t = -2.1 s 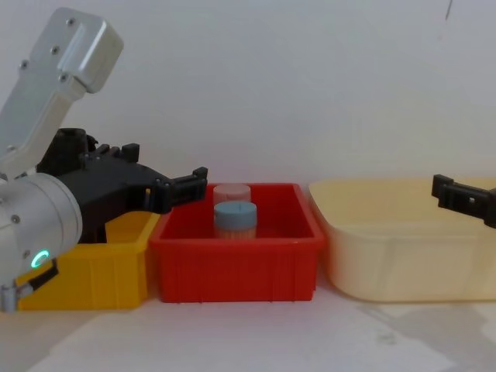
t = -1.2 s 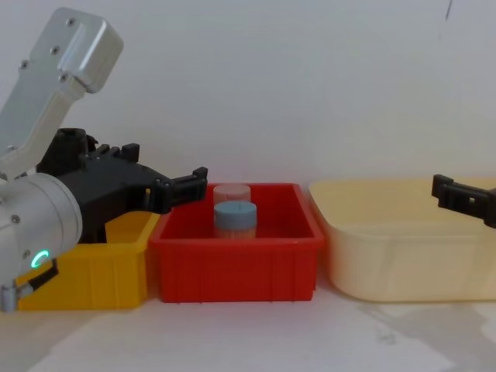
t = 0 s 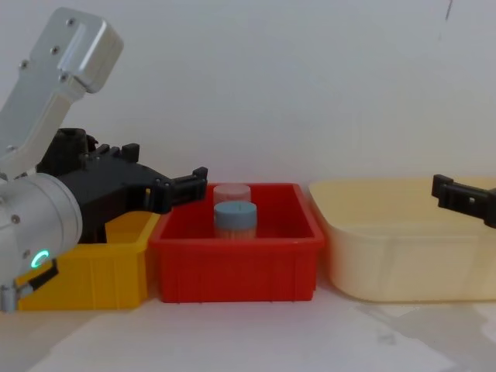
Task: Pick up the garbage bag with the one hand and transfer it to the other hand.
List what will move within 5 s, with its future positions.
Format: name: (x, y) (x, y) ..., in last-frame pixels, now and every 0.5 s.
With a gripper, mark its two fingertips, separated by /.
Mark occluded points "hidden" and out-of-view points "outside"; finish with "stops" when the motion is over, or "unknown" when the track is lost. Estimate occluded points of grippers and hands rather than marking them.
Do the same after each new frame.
left gripper: (202, 182)/(133, 156) (201, 169)/(132, 143) (134, 135)/(63, 116) (75, 112)/(6, 100) (53, 130)/(1, 123) (63, 137)/(6, 134) (64, 144)/(18, 141) (69, 156)/(36, 152) (88, 165)/(64, 159) (99, 170)/(76, 163) (100, 172)/(78, 164)
right gripper: (436, 188)/(494, 179) (423, 186)/(494, 177) (354, 145)/(413, 140) (291, 113)/(338, 110) (254, 119)/(294, 114) (245, 129)/(283, 123) (254, 135)/(290, 128) (262, 145)/(297, 138) (260, 155)/(295, 147) (242, 164)/(277, 155) (226, 182)/(259, 172)

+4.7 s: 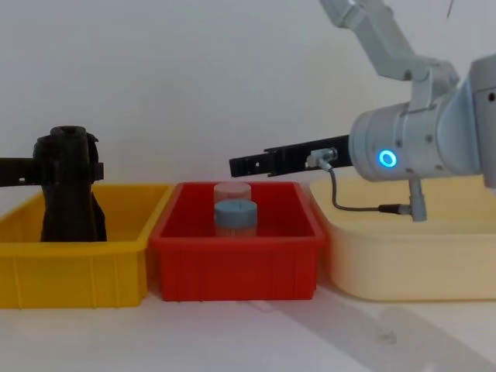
left gripper: (100, 171)/(77, 164) (101, 172)/(78, 164) (101, 172)/(78, 164) (101, 173)/(78, 164) (101, 173)/(78, 164) (101, 173)/(78, 164) (98, 172)/(79, 166) (90, 172)/(80, 168) stops
right gripper: (233, 167)/(267, 158) (222, 191)/(253, 181) (217, 201)/(248, 189) (212, 211)/(242, 198) (210, 218)/(237, 206) (214, 222)/(229, 213) stops

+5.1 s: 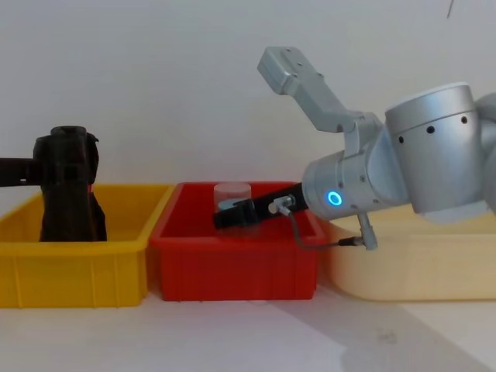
black garbage bag roll: (66, 208) (103, 139) (140, 69) (190, 20) (253, 26) (278, 33) (283, 34) stops
toothpick jar with blue lid: (239, 236) (277, 171) (316, 106) (374, 68) (455, 109) (481, 132) (475, 193) (470, 218) stops
left gripper: (88, 171)/(81, 167) (123, 105)/(115, 103) (157, 40)/(150, 39) (205, 0)/(198, 0) (268, 0)/(260, 0) (295, 0)/(287, 0) (299, 0)/(291, 0) stops
right gripper: (216, 221)/(226, 214) (255, 154)/(266, 148) (294, 86)/(305, 82) (353, 48)/(364, 44) (433, 90)/(445, 85) (460, 113)/(472, 109) (456, 114)/(489, 109) (432, 107)/(471, 99) (377, 85)/(418, 76) (321, 57)/(363, 49) (296, 38)/(332, 31)

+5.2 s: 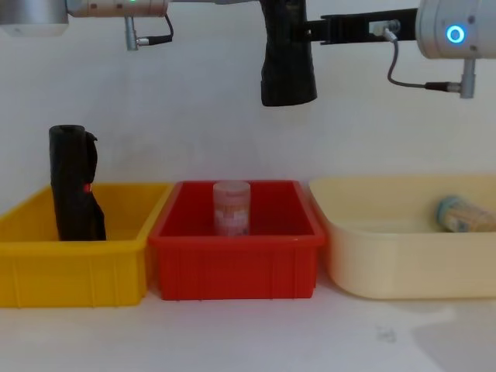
black garbage bag roll: (287, 35) (287, 35) (287, 35) (287, 35) (287, 35) (286, 36) (285, 36) (304, 33) (328, 29) (393, 30) (439, 106)
left gripper: (302, 0)/(295, 0) (302, 0)/(295, 0) (302, 0)/(295, 0) (302, 0)/(295, 0) (302, 0)/(295, 0) (302, 0)/(295, 0) (302, 0)/(295, 0) (302, 0)/(287, 0) (301, 0)/(277, 0) stops
right gripper: (293, 32)/(324, 26) (279, 36)/(308, 31) (266, 54)/(298, 49) (259, 55)/(291, 49) (252, 57)/(285, 50) (259, 56)/(275, 52) (258, 56)/(274, 52) (278, 54)/(293, 50) (302, 51)/(318, 47) (366, 54)/(383, 49) (418, 67)/(447, 62)

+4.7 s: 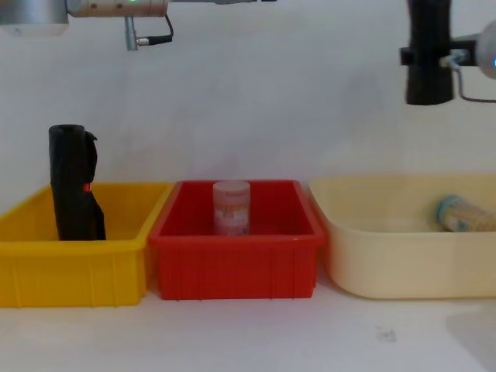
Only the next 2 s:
black garbage bag roll: (430, 32) (445, 156) (452, 230) stops
right gripper: (402, 57)/(419, 52) (429, 74)/(466, 68) (446, 87)/(494, 79) (448, 90)/(494, 82) (449, 91)/(494, 83)

